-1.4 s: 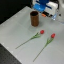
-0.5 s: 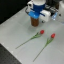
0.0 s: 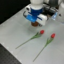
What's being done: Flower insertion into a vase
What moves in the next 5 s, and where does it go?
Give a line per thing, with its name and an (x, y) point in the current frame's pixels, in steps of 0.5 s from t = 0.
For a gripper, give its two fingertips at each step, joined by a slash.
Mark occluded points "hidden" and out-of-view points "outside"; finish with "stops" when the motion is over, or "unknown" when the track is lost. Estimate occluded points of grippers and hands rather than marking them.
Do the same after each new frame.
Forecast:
gripper: (33, 22)/(40, 26) (31, 26)/(37, 30) (30, 28)/(36, 32) (29, 31)/(35, 35) (28, 35)/(34, 39) (27, 36)/(33, 41) (27, 37)/(33, 41) (27, 37)/(33, 42) (27, 38)/(33, 43) (28, 39)/(32, 43) (29, 40)/(31, 41)

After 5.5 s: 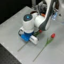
red tulip: (31, 40) (31, 37) (31, 33) (34, 28) (36, 23) (37, 23) stops
gripper: (30, 41)/(30, 41) (30, 38)/(30, 38) (30, 35)/(31, 35) (32, 31)/(33, 31) (35, 24)/(35, 24) (36, 24)/(36, 24) stops

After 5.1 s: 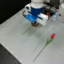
red tulip: (37, 23) (37, 23) (37, 23) (37, 23) (37, 23) (37, 23) (37, 23) (37, 23) (38, 23) (38, 23) (37, 18)
gripper: (36, 24)/(36, 24) (36, 24)/(36, 24) (36, 24)/(36, 24) (36, 24)/(36, 24) (36, 24)/(36, 24) (36, 24)/(36, 24) (36, 24)/(36, 24) (36, 24)/(36, 24) (37, 24)/(37, 24) (37, 24)/(37, 24) (36, 19)/(36, 19)

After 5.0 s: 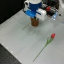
red tulip: (37, 18) (37, 9) (37, 1) (37, 0) (37, 0) (39, 0) (41, 0) (41, 0) (40, 0) (39, 2) (38, 5)
gripper: (36, 19)/(36, 19) (35, 12)/(35, 12) (35, 4)/(35, 4) (36, 1)/(36, 1) (38, 0)/(38, 1) outside outside/(42, 0) outside outside outside (38, 5)/(38, 5)

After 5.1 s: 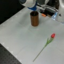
red tulip: (38, 6) (37, 8) (38, 8) stops
gripper: (38, 5)/(38, 6) (37, 9)/(37, 9) (35, 9)/(38, 11) (30, 9)/(37, 12) (28, 11)/(35, 15) (31, 15)/(38, 19) (39, 22)/(47, 26) (46, 32)/(56, 36) (46, 38)/(55, 42) (45, 42)/(54, 46) (45, 45)/(53, 50)

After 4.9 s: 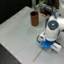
red tulip: (45, 47) (45, 47) (45, 47) (45, 47) (48, 49) (47, 48) (47, 47) (48, 42) (48, 31) (47, 25) (43, 15)
gripper: (46, 44)/(53, 49) (44, 45)/(51, 50) (43, 45)/(50, 50) (45, 46)/(50, 50) (48, 48)/(48, 49) (47, 48)/(48, 49) (47, 47)/(47, 47) (48, 43)/(48, 43) (49, 30)/(49, 31) (46, 26)/(47, 26) (43, 16)/(43, 16)

